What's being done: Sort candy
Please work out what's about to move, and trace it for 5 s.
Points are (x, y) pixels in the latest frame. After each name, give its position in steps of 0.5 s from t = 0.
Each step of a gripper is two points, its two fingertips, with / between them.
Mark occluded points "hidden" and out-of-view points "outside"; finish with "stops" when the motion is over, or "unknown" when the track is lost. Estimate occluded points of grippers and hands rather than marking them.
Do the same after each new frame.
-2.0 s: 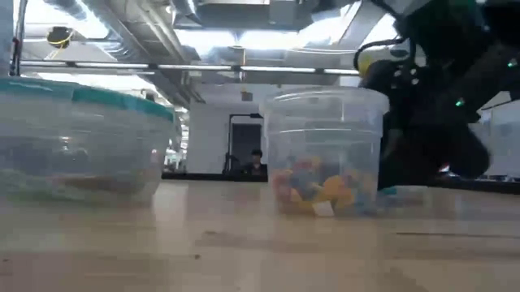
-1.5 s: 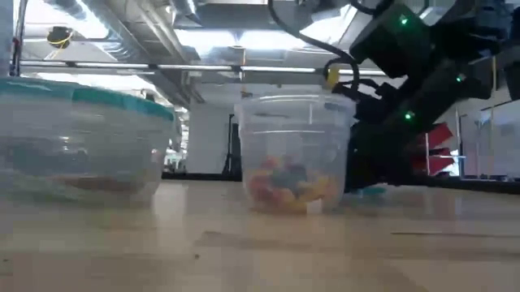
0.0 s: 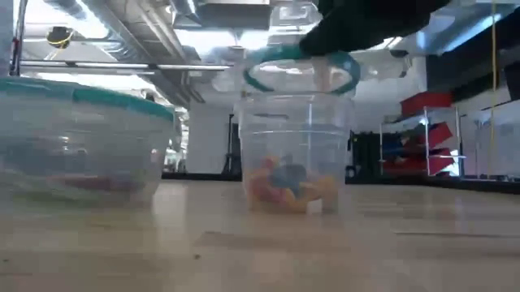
round clear candy container: (295, 152) (295, 152) (295, 152) (296, 152) (296, 151) (293, 151) (304, 150) (309, 150) (307, 150) (298, 152) (242, 149)
round teal-rimmed snap lid: (301, 71) (297, 92) (302, 94) (302, 86) (298, 79) (298, 84) (307, 87) (311, 88) (309, 91) (298, 100) (255, 103)
large clear container with teal lid: (80, 143) (80, 143) (80, 143) (80, 143) (80, 143) (80, 143) (80, 143) (80, 143) (80, 143) (80, 143) (63, 144)
robot's left gripper: outside outside (301, 14)/(301, 14) (295, 59)/(295, 59) (294, 58)/(294, 58) (287, 76)/(287, 75) (286, 102)/(286, 102) (287, 120)/(287, 120) (289, 121)/(289, 121) (284, 130)/(284, 130) (280, 134)/(280, 134)
robot's right gripper: (301, 49)/(299, 50) (297, 71)/(294, 73) (311, 79)/(308, 80) (313, 62)/(309, 64) (307, 48)/(303, 52) (309, 69)/(305, 72) (318, 76)/(311, 81) outside/(325, 17) (337, 62)/(333, 66) (313, 110)/(313, 110) (310, 120)/(310, 120)

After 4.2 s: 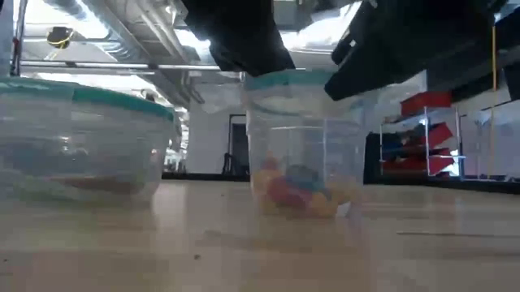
round clear candy container: (306, 150) (292, 153) (210, 146) (192, 144) (181, 148) (188, 150) (249, 149) (274, 149) (286, 151) (295, 150) (301, 150)
round teal-rimmed snap lid: (307, 92) (292, 105) (230, 102) (205, 99) (186, 103) (190, 104) (250, 101) (275, 100) (286, 102) (295, 99) (303, 97)
large clear container with teal lid: (80, 143) (80, 143) (52, 145) stops
robot's left gripper: (289, 122)/(289, 122) (284, 130)/(284, 130) (277, 136)/(277, 136) (252, 115)/(252, 115) (238, 82)/(238, 82) (182, 86)/(182, 86) (245, 113)/(245, 113) (281, 101)/(281, 101) (270, 152)/(270, 152) (290, 144)/(290, 144) (293, 144)/(293, 144)
robot's right gripper: (328, 93)/(328, 94) (311, 115)/(311, 115) (316, 122)/(316, 122) (314, 80)/(314, 80) (289, 19)/(289, 19) (310, 20)/(310, 20) outside (342, 8)/(342, 8) (306, 125)/(306, 125) (355, 102)/(355, 102) (352, 14)/(352, 14)

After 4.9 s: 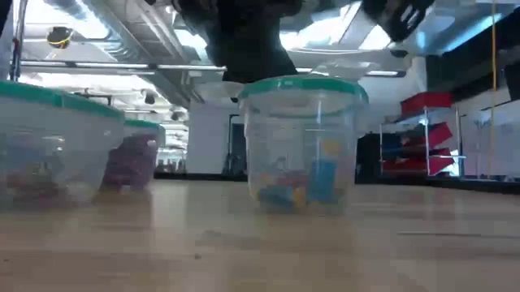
round teal-rimmed snap lid: (303, 97) (302, 101) (301, 105) (308, 94) (307, 96) (307, 103) (307, 102) (307, 99) (306, 102) (305, 107) (305, 119)
robot's left gripper: (293, 144)/(293, 144) (290, 147)/(290, 147) (287, 157)/(287, 156) (302, 144)/(302, 144) (303, 145)/(303, 145) (300, 149)/(300, 148) (299, 147)/(299, 147) (300, 147)/(300, 147) (299, 148)/(299, 148) (297, 150)/(297, 150) (295, 152)/(295, 152)
robot's right gripper: outside (319, 120)/(319, 120) (316, 128)/(316, 128) (376, 90)/(376, 90) (364, 49)/(364, 49) (321, 131)/(321, 131) (367, 88)/(367, 88) outside (299, 101)/(299, 101) (316, 118)/(316, 118) outside

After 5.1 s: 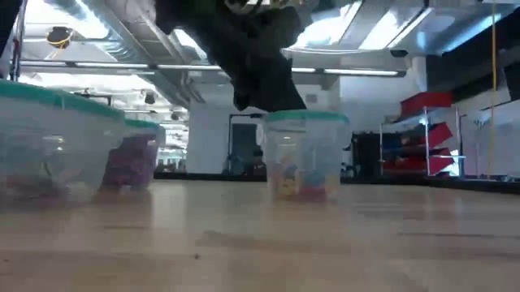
round clear candy container: (304, 158) (272, 158) stops
round teal-rimmed snap lid: (305, 121) (273, 125) stops
robot's left gripper: (303, 132)/(303, 132) (238, 18)/(238, 18) (167, 28)/(167, 28) (140, 52)/(139, 52) (118, 52)/(118, 51) (118, 53)/(118, 52) (129, 62)/(128, 62) stops
robot's right gripper: outside (468, 72)/(468, 72) (483, 102)/(483, 102) (488, 49)/(488, 49) (480, 56)/(480, 56) outside (479, 27)/(479, 27) (479, 25)/(479, 25) outside outside (446, 43)/(446, 43)

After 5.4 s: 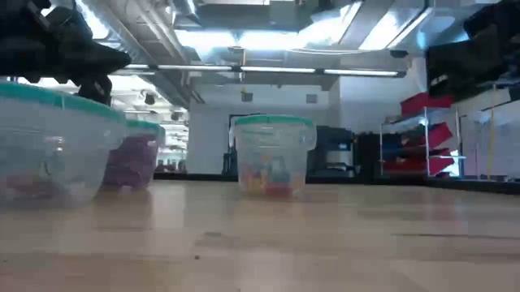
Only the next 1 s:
robot's right gripper: (431, 51)/(431, 51) (446, 45)/(446, 45) (445, 45)/(445, 45)

